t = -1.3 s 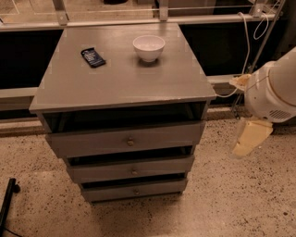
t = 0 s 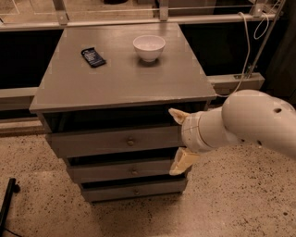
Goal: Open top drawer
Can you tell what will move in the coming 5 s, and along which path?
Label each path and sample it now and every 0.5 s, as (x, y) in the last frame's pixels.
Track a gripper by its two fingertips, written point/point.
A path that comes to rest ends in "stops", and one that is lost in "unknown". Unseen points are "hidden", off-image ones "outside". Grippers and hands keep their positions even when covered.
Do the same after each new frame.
robot gripper with yellow fingers: (170, 110)/(172, 173) (168, 115)/(175, 173) (167, 119)/(178, 172) (166, 120)/(180, 169) (166, 114)/(179, 159) (164, 120)/(171, 147) (165, 122)/(170, 147) (166, 123)/(173, 153) (166, 123)/(178, 162) (163, 115)/(176, 160) (162, 119)/(171, 155)

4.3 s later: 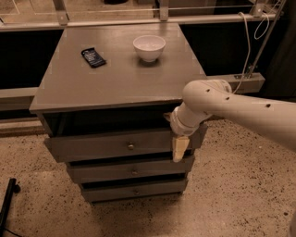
grey wooden drawer: (126, 134) (126, 134) (126, 134) (127, 137) (127, 141) (127, 146) (127, 150) stops
robot gripper with yellow fingers: (164, 115)/(176, 161) (162, 117)/(173, 157) (161, 124)/(168, 151) (159, 129)/(166, 152) (163, 137)/(168, 154) (169, 146)/(173, 156) (175, 155)/(177, 159) (173, 136)/(179, 152) (170, 130)/(172, 133) (168, 131)/(170, 134) (164, 140)/(166, 143)

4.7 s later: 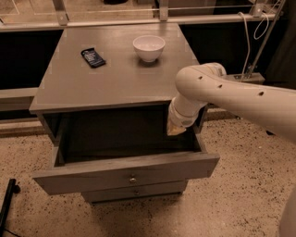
grey wooden drawer: (127, 150) (127, 152) (128, 153) (128, 153) (128, 153) (128, 155) (128, 158) (128, 160) stops
robot gripper with yellow fingers: (167, 132)/(169, 135) (163, 144)/(165, 147) (159, 157)/(160, 160) (164, 157)/(166, 160) (164, 157)/(166, 160) (162, 160)/(164, 163) (159, 165)/(162, 168) (157, 170)/(161, 173) (156, 172)/(160, 174) (156, 172)/(160, 175) (157, 166)/(161, 169)

